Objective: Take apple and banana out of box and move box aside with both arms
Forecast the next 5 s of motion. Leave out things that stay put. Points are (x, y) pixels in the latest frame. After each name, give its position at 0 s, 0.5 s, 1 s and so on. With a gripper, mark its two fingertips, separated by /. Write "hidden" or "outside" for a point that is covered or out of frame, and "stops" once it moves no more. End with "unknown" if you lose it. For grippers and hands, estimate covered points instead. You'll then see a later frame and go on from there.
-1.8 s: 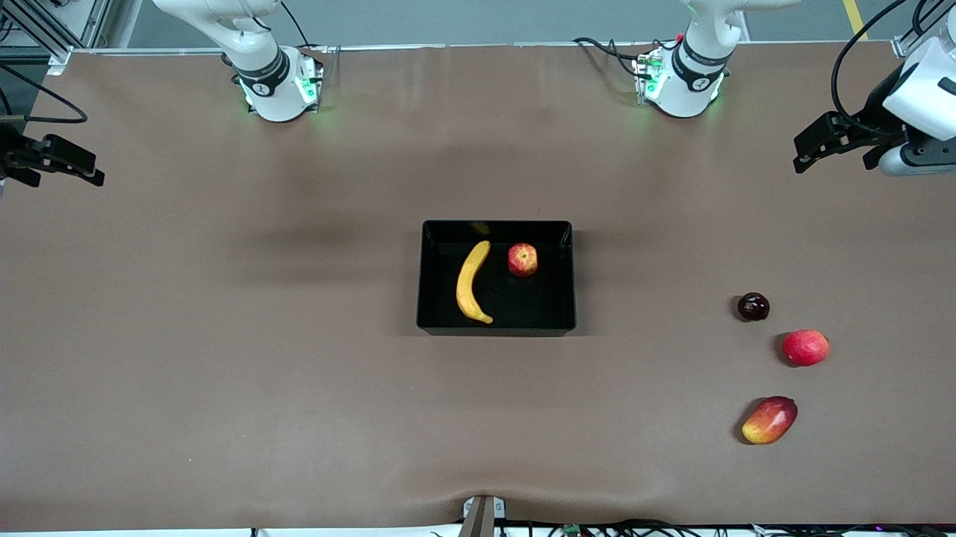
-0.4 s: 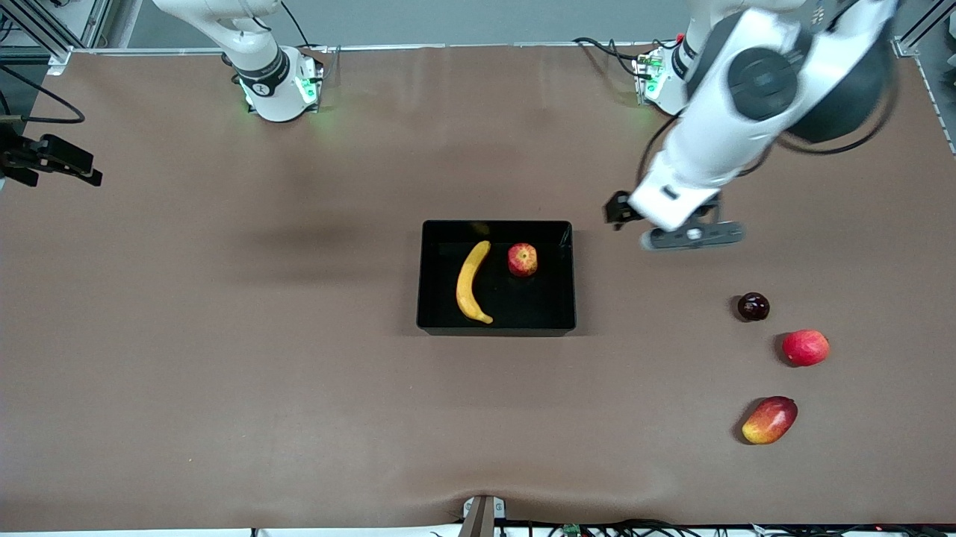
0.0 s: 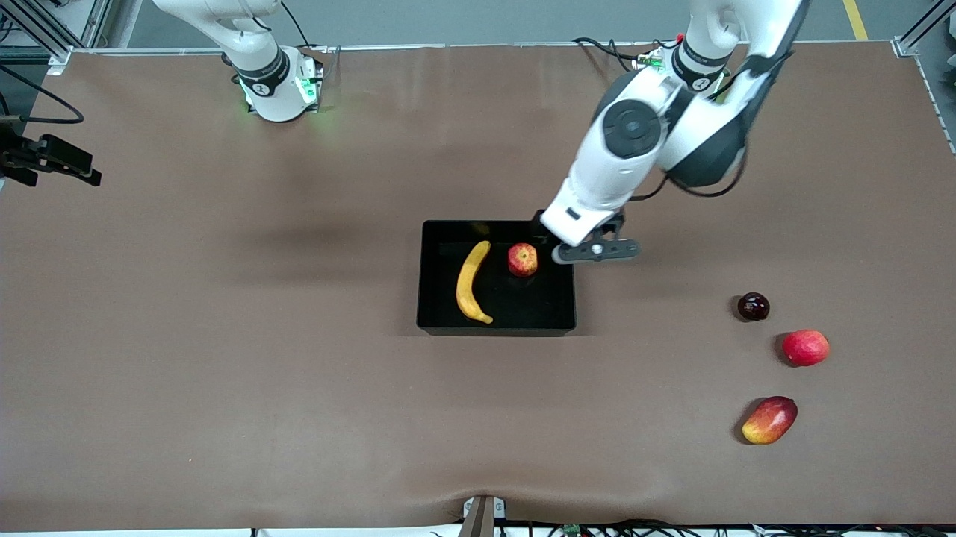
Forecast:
small red-yellow apple: (523, 260) (523, 260) (523, 260) (523, 260) (523, 260) (524, 260) (546, 270) (602, 298) (659, 327) (698, 346) (694, 342)
robot's left gripper: (546, 239)/(593, 236) (511, 247)/(554, 247) (501, 252)/(541, 251) (499, 257)/(538, 255) (505, 261)/(540, 260) (504, 261)/(530, 259) (526, 280)/(557, 278) (636, 313)/(670, 314) (699, 344)/(731, 346) (682, 339)/(712, 341) (676, 335)/(703, 337)
robot's right gripper: (38, 181)/(97, 180) (38, 181)/(97, 180) (37, 180)/(95, 180) (37, 180)/(95, 180) (37, 180)/(95, 180) (37, 180)/(95, 180) (40, 183)/(98, 182) (50, 188)/(107, 188) (56, 189)/(112, 188) stops

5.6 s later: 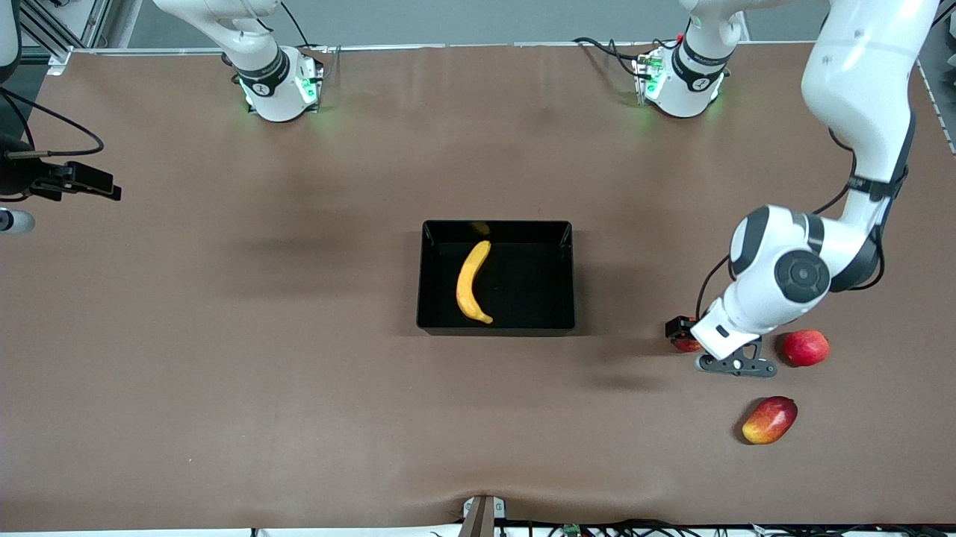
yellow banana: (471, 282) (471, 282) (471, 282) (471, 282) (471, 282) (473, 285) (493, 289) (570, 308) (644, 341) (715, 358) (729, 372)
robot's left gripper: (674, 339)/(718, 343) (602, 308)/(649, 311) (496, 275)/(539, 274) (451, 282)/(490, 279) (449, 284)/(485, 281) (458, 291)/(473, 290) (477, 295)/(493, 294) (542, 304)/(561, 304) (627, 329)/(646, 334) (699, 341)/(715, 351) (712, 357)/(727, 368)
robot's right gripper: (63, 195)/(117, 194) (63, 195)/(117, 194) (77, 194)/(128, 192) (77, 194)/(128, 192) (84, 196)/(136, 192) (123, 194)/(171, 192) (161, 197)/(209, 196) (271, 232)/(319, 233) (361, 256)/(406, 258) (406, 267)/(447, 269) (426, 274)/(448, 276)

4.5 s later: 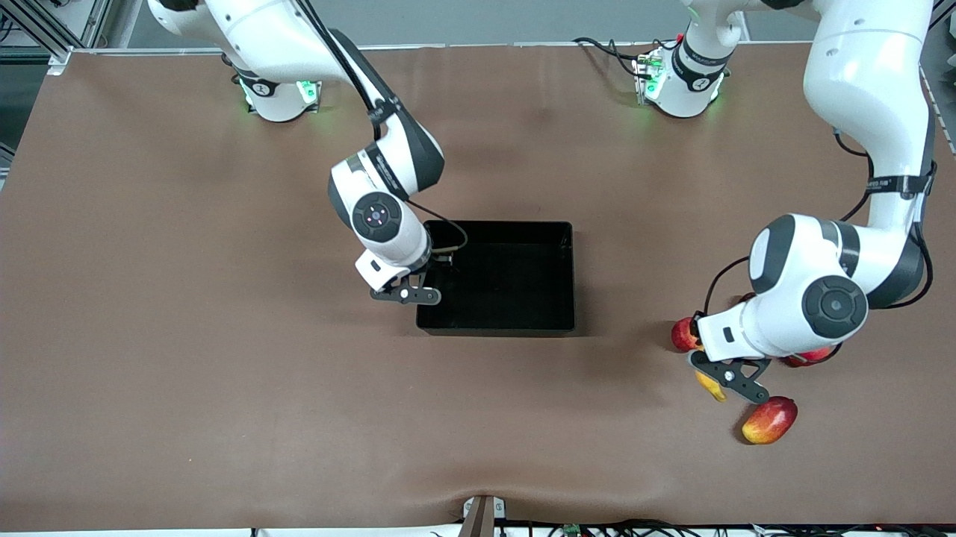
yellow banana: (715, 358) (729, 372) (734, 381) stops
black rectangular box: (496, 277) (500, 279) (492, 283) (429, 291) (336, 285) (243, 279) (213, 275) (216, 272) stops
robot's left gripper: (699, 341)/(715, 351) (712, 357)/(727, 368) (718, 369)/(732, 379) (715, 373)/(729, 383) (718, 370)/(731, 380) (714, 366)/(739, 383) (734, 366)/(776, 391) (757, 344)/(804, 368) (769, 324)/(822, 342) (786, 302)/(847, 309) (811, 263)/(878, 266)
robot's right gripper: (406, 267)/(447, 269) (426, 274)/(448, 276) (426, 279)/(428, 280) (353, 275)/(355, 276) (231, 273)/(233, 274) (153, 271)/(155, 271) (148, 265)/(150, 265) (153, 264)/(157, 264) (121, 281)/(152, 278) (109, 337)/(158, 323) (114, 291)/(167, 286)

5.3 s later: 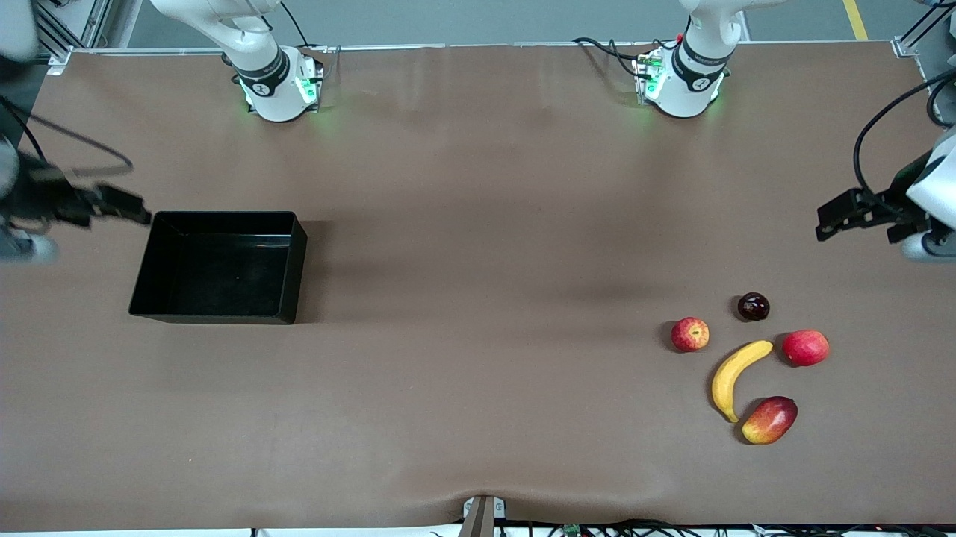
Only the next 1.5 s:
robot's left gripper: (818, 238)/(883, 240) (798, 196)/(863, 199) (792, 179)/(857, 183) (789, 179)/(854, 183)
robot's right gripper: (92, 223)/(149, 221) (74, 163)/(131, 161) (34, 177)/(99, 174) (27, 189)/(93, 185)

